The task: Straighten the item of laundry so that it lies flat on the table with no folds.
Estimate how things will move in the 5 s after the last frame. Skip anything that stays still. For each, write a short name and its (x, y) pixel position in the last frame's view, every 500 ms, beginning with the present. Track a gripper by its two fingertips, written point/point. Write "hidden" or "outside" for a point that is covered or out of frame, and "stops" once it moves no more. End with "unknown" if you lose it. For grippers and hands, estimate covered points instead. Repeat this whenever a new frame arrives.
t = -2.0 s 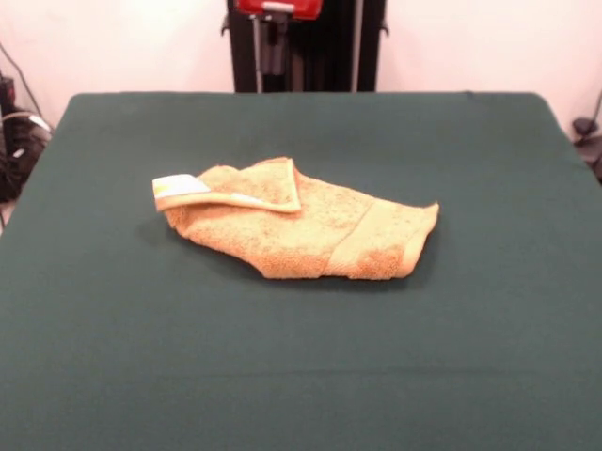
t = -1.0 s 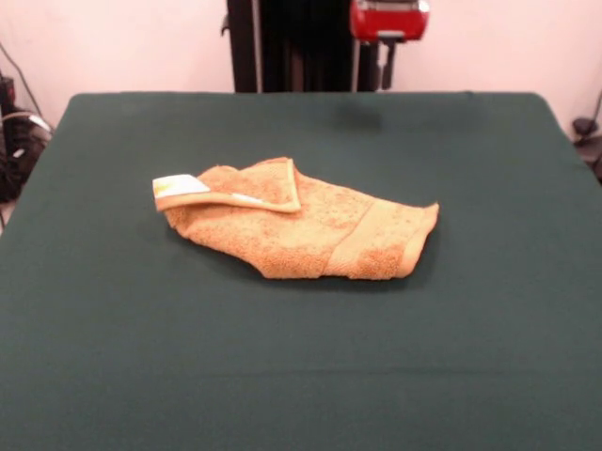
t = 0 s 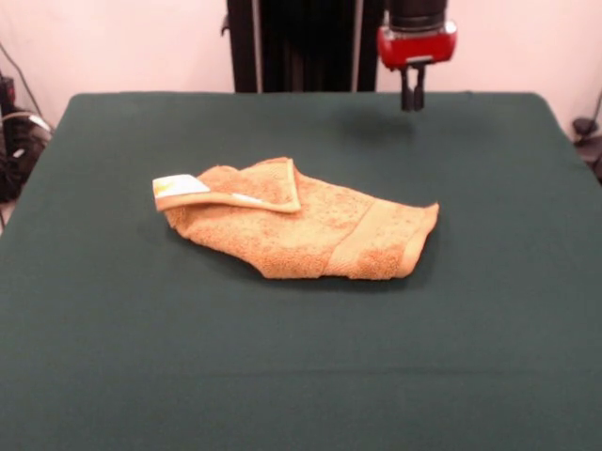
gripper: (415, 103)/(415, 103) (417, 109)/(417, 109) (418, 114)/(418, 114) (420, 121)/(420, 121) (429, 134)/(428, 134) (456, 138)/(420, 140) (455, 146)/(419, 148) (436, 184)/(401, 186) (416, 213)/(381, 214) (403, 227)/(370, 228) (402, 231)/(370, 233)

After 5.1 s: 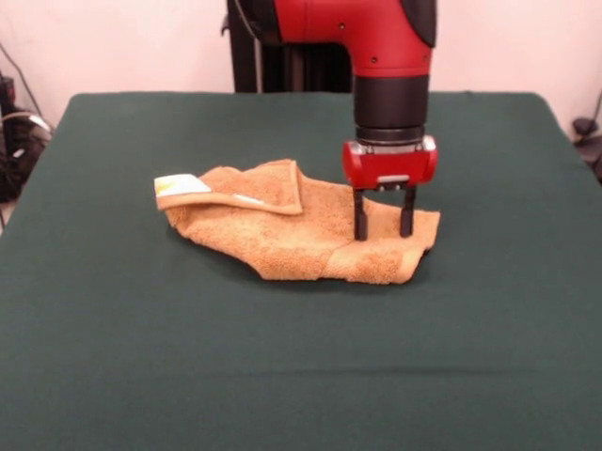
orange towel: (299, 225) (297, 226) (296, 226) (329, 201) (393, 149) (440, 88) (456, 63) (454, 66) (403, 154) (396, 176) (393, 180)
gripper: (402, 232)/(370, 234) (379, 238)/(379, 238) (379, 238)/(379, 238) (407, 187)/(407, 187) (465, 63)/(465, 63) outside outside outside (415, 112)/(415, 112) (432, 171)/(432, 171) (405, 192)/(405, 192)

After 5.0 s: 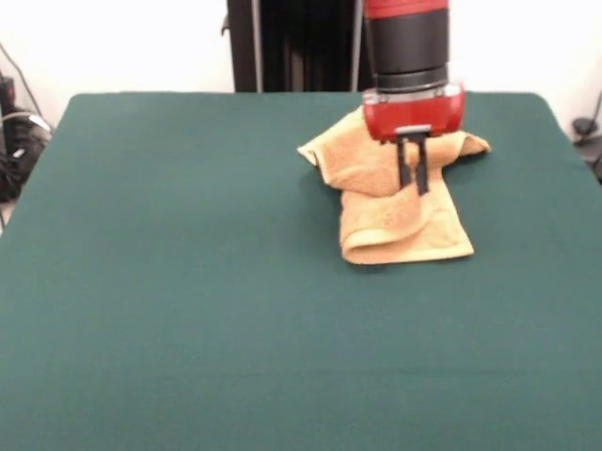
orange towel: (393, 180) (384, 188) (362, 212) (348, 231) (348, 238) (348, 238) (348, 238) (348, 238) (347, 238) (340, 241) (338, 244)
gripper: (415, 190)/(415, 190) (333, 198)/(333, 198) (302, 207)/(302, 207) (301, 224)/(297, 224) (314, 233)/(270, 235) (335, 227)/(289, 229) (454, 199)/(410, 202) (504, 235)/(467, 241) (488, 273)/(453, 280) (455, 286)/(417, 291) (463, 279)/(420, 283)

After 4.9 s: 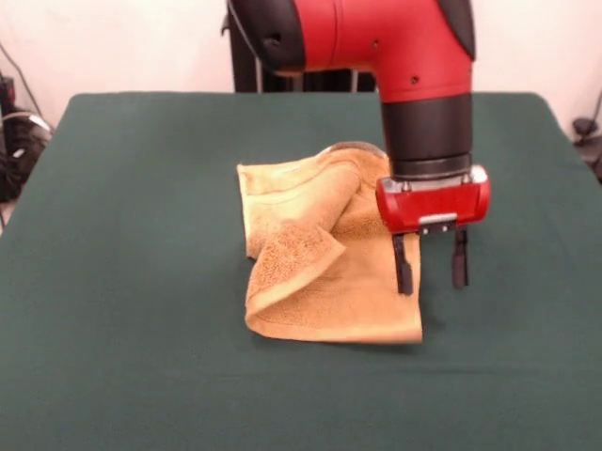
gripper: (456, 284)/(416, 289) (477, 267)/(431, 271) (504, 254)/(455, 258) (475, 274)/(427, 276) (437, 289)/(389, 289) (417, 302)/(369, 300) (400, 318)/(357, 315) (390, 323)/(351, 322) (389, 323)/(353, 322) (371, 323)/(371, 323) (371, 322)/(371, 322)

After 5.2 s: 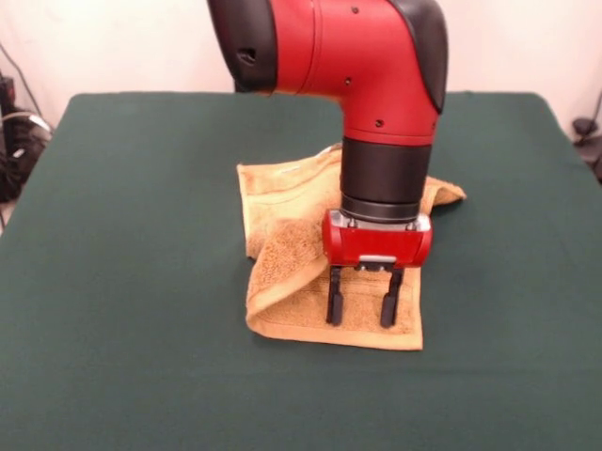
orange towel: (338, 244) (338, 244) (338, 245) (339, 246) (342, 243) (359, 235) (384, 242) (410, 254) (424, 263) (425, 267) (427, 272)
gripper: (380, 321)/(349, 320) (382, 322)/(344, 320) (383, 326)/(344, 324) (373, 328)/(373, 328) (374, 325)/(374, 325) (439, 290)/(439, 290) (526, 265)/(526, 265) (567, 274)/(567, 274) (577, 277)/(577, 277) (598, 283)/(547, 276) (572, 283)/(518, 275)

